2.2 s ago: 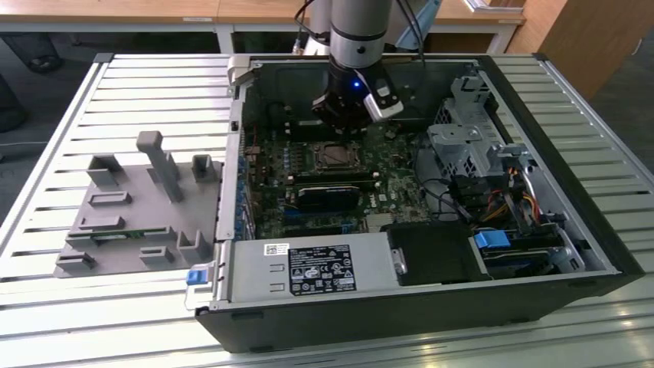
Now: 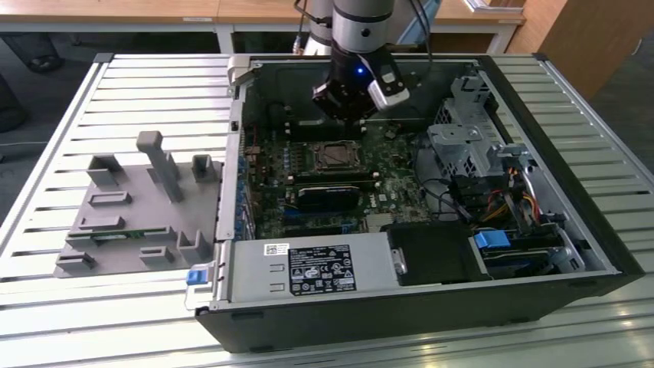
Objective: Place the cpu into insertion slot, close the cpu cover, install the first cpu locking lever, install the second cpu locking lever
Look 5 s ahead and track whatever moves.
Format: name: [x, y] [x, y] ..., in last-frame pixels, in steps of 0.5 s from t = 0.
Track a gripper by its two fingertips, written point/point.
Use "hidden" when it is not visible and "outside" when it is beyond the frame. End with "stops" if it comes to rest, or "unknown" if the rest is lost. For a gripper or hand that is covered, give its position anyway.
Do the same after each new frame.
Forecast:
gripper: [350, 148]/[349, 148] [351, 154]/[351, 154] [351, 152]/[350, 152] [352, 157]/[352, 157] [353, 163]/[352, 163] [353, 167]/[353, 167] [354, 171]/[354, 171] [355, 175]/[355, 175] [352, 177]/[351, 177] [343, 179]/[342, 179] [340, 180]/[340, 180]

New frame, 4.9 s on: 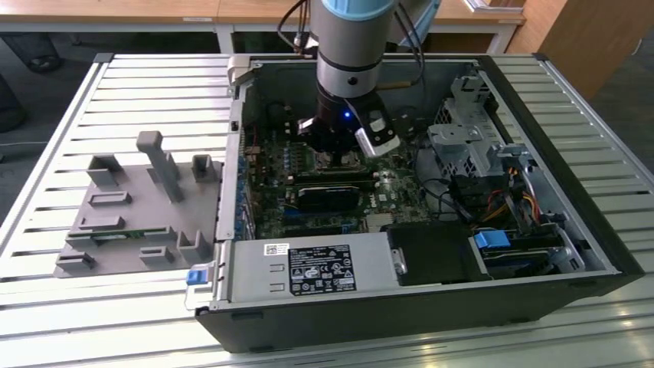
gripper: [340, 180]/[340, 180] [337, 182]/[337, 182] [333, 182]/[333, 182] [332, 183]/[332, 183] [331, 184]/[330, 184] [329, 185]/[329, 185] [327, 185]/[326, 185] [324, 185]/[324, 185] stops

